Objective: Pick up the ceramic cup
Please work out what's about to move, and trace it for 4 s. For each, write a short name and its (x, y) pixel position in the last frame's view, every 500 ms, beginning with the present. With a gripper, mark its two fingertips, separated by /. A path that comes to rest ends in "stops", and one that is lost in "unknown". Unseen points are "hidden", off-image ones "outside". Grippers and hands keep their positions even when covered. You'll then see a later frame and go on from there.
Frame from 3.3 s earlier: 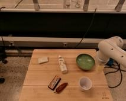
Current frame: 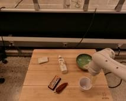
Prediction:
white ceramic cup: (85, 84) (85, 84) (85, 84) (85, 84) (85, 84) (85, 84) (85, 85) (87, 82) (87, 79)
robot's right gripper: (91, 83)/(84, 68) (90, 84)/(83, 70) (89, 84)/(81, 70) (85, 85)/(76, 71) (86, 86)/(77, 72) (83, 85)/(78, 78) (81, 82)/(80, 81) (82, 77)/(81, 76) (82, 75)/(81, 74)

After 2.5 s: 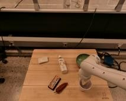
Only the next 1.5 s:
white ceramic cup: (85, 84) (85, 85) (87, 82) (87, 79)
robot's right gripper: (83, 85)/(78, 78) (81, 82)/(80, 81) (82, 77)/(81, 76) (82, 75)/(81, 74)

